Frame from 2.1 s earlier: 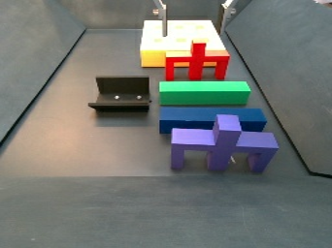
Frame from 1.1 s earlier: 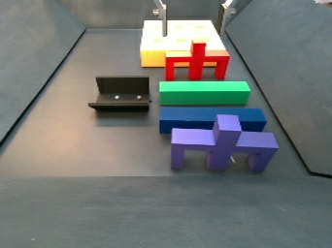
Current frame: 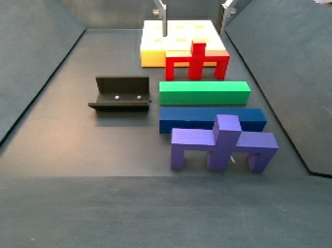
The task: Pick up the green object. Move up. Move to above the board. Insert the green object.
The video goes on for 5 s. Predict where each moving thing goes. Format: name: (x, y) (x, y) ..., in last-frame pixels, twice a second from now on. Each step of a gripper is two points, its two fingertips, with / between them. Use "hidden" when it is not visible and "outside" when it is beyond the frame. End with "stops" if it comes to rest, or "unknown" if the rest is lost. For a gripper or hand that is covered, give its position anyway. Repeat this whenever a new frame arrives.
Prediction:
gripper: (165, 32)/(216, 32) (165, 49)/(211, 45) (168, 67)/(205, 56) (166, 65)/(201, 53) (164, 62)/(206, 57) (166, 66)/(208, 67) (169, 70)/(207, 79) (173, 67)/(203, 82) (178, 64)/(198, 83) (192, 70)/(202, 90) (203, 70)/(210, 90)

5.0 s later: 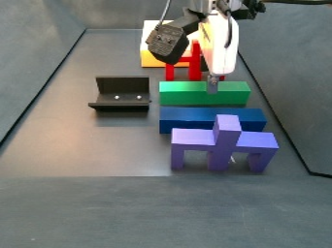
gripper: (203, 70)/(210, 90) (208, 78)/(213, 98) (209, 78)/(214, 99) (219, 75)/(225, 96) (221, 78)/(226, 98) (216, 77)/(222, 98) (217, 80)/(223, 101) (215, 87)/(218, 100) (217, 88)/(219, 98) stops

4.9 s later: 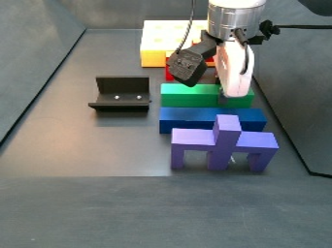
green rectangular bar: (207, 96) (210, 80) hidden hidden hidden hidden hidden hidden hidden hidden (193, 3)
gripper: (217, 90)/(220, 100) (221, 74)/(224, 83) (234, 20)/(239, 26) outside outside outside outside outside outside outside outside

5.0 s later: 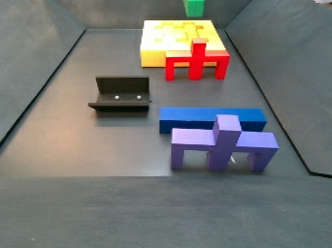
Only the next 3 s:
green rectangular bar: (193, 3) (191, 10) (193, 19) (196, 25) (196, 27) (193, 29) (193, 30)
gripper: outside (180, 5)/(193, 4) (183, 14)/(195, 14) (186, 20)/(198, 19) (186, 23)/(198, 22) (184, 25)/(195, 23) (184, 25)/(195, 24)

